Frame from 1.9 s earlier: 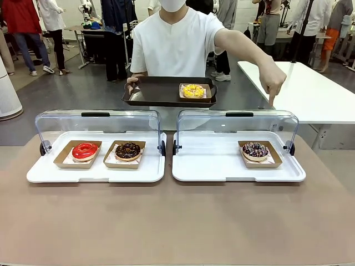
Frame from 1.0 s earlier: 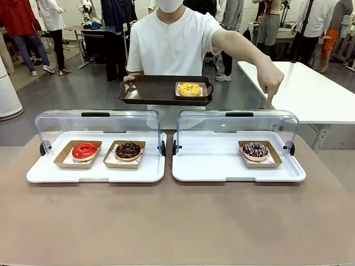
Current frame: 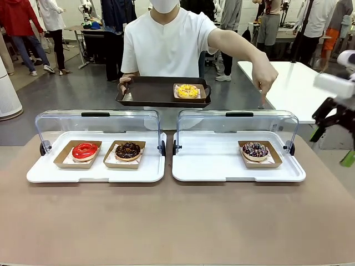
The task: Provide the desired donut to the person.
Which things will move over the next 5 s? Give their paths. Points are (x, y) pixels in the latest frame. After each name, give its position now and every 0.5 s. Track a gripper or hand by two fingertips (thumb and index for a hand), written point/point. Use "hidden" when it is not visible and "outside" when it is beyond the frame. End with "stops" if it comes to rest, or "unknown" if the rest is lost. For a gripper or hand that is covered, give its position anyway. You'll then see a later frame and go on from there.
black serving tray: (164, 92) (170, 93) (174, 93) stops
yellow donut in paper box: (189, 92) (195, 93) (200, 93) stops
human hand on the left: (130, 79)/(123, 93) (136, 80)/(129, 93) (139, 80)/(133, 94) stops
human hand on the right: (259, 89)/(263, 105) (262, 89)/(267, 104) (265, 91)/(270, 106) (263, 91)/(267, 107) (262, 90)/(265, 107) (262, 89)/(265, 105) (262, 89)/(266, 103) (262, 89)/(265, 105) (262, 89)/(264, 106) (263, 87)/(265, 105) (255, 80)/(259, 93)
robot's right gripper: (315, 140)/(345, 163) (298, 148)/(316, 170) (289, 151)/(298, 172) (288, 150)/(297, 171) (289, 151)/(297, 172) (286, 154)/(291, 172) (277, 149)/(279, 164) (273, 151)/(278, 167) (274, 156)/(281, 172) (270, 159)/(277, 176) (270, 162)/(274, 175)

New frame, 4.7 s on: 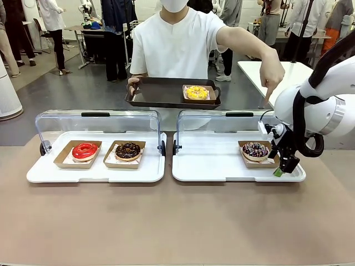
white-drizzled chocolate donut in paper box: (260, 154) (261, 154) (262, 155) (268, 157) (275, 154) (281, 137) (286, 128) stops
yellow donut in paper box: (199, 93) (198, 93) (199, 94) (200, 94) (201, 91) (200, 88) (201, 88) (204, 91) (208, 96) stops
human hand on the left: (139, 80)/(132, 94) (138, 80)/(131, 94) (138, 80)/(131, 94) (139, 79)/(132, 93) (140, 77)/(133, 91) (139, 75)/(132, 89) (139, 75)/(132, 89) (137, 79)/(129, 92) (135, 83)/(125, 96) stops
human hand on the right: (263, 86)/(265, 104) (250, 77)/(255, 85) (230, 80)/(235, 87) (214, 85)/(219, 98) (213, 80)/(219, 94) (213, 78)/(219, 91) (212, 78)/(220, 90) (216, 80)/(224, 93) (220, 83)/(228, 97) stops
robot's right gripper: (270, 165)/(273, 173) (271, 168)/(272, 170) (272, 168)/(272, 168) (276, 166)/(276, 166) (286, 165)/(286, 165) (299, 145)/(299, 145) (304, 132)/(304, 132) stops

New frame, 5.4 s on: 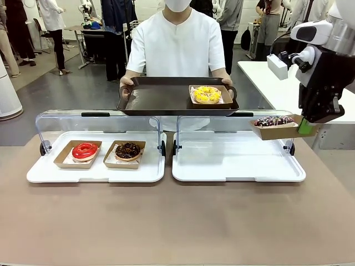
white-drizzled chocolate donut in paper box: (285, 127) (252, 98) (193, 79) (163, 67) (162, 66) (162, 66) (164, 69) (163, 75) (164, 81) (163, 84) (164, 87)
robot's right gripper: (303, 132)/(303, 132) (275, 99)/(275, 99) (203, 87)/(203, 87) (172, 73)/(172, 73) (171, 72)/(171, 72) (170, 72)/(170, 72) (175, 71)/(175, 71) (169, 81)/(169, 81) (172, 83)/(172, 84) (171, 88)/(171, 88) (171, 92)/(171, 92)

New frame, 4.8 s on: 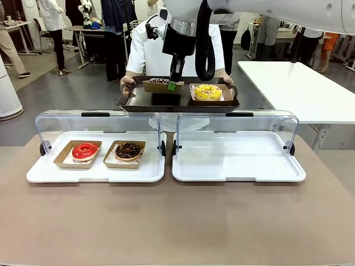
white-drizzled chocolate donut in paper box: (163, 86) (164, 89) (164, 94) (163, 94) (161, 94) (163, 90) (178, 85) (201, 81) (224, 75) (244, 72) (264, 75)
black serving tray: (178, 94) (177, 94) (176, 95) (174, 95) (172, 95) (175, 91) (187, 86) (207, 82) (225, 76) (242, 72) (261, 74)
yellow donut in paper box: (211, 94) (210, 94) (209, 95) (207, 94) (206, 94) (206, 90) (217, 84) (234, 77) (247, 70) (253, 65) (266, 67)
human hand on the left: (133, 81)/(125, 95) (132, 81)/(124, 95) (131, 82)/(123, 95) (129, 82)/(122, 96) (126, 83)/(119, 95) (130, 79)/(122, 92) (144, 76)/(140, 89) (162, 76)/(166, 88) (188, 75)/(195, 84) (217, 74)/(226, 81) (247, 80)/(252, 86)
human hand on the right: (224, 80)/(232, 94) (224, 80)/(231, 94) (222, 80)/(230, 94) (220, 79)/(228, 93) (218, 78)/(226, 92) (218, 76)/(225, 88) (221, 72)/(229, 81) (226, 67)/(234, 72) (219, 65)/(228, 69) (227, 61)/(233, 61) (242, 62)/(244, 65)
robot's right gripper: (171, 90)/(171, 90) (172, 90)/(172, 96) (173, 88)/(173, 96) (174, 83)/(173, 96) (178, 79)/(179, 93) (230, 49)/(237, 67) (306, 56)/(314, 76) (322, 72)/(327, 90) stops

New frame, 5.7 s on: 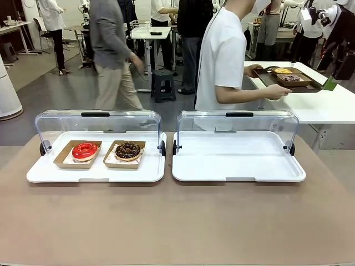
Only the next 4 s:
white-drizzled chocolate donut in paper box: (293, 80) (299, 86) (304, 92) (305, 93) stops
black serving tray: (288, 79) (294, 86) (299, 92) stops
yellow donut in paper box: (286, 72) (291, 78) (296, 83) stops
human hand on the left: (291, 91)/(286, 95) (300, 99)/(296, 103) (307, 105)/(305, 110) (307, 106)/(306, 111) stops
human hand on the right: (262, 67)/(258, 74) (270, 73)/(266, 78) (277, 78)/(272, 81) stops
robot's right gripper: (321, 71)/(326, 89) (338, 74)/(349, 90) outside (353, 84)/outside (336, 95)/(343, 107) stops

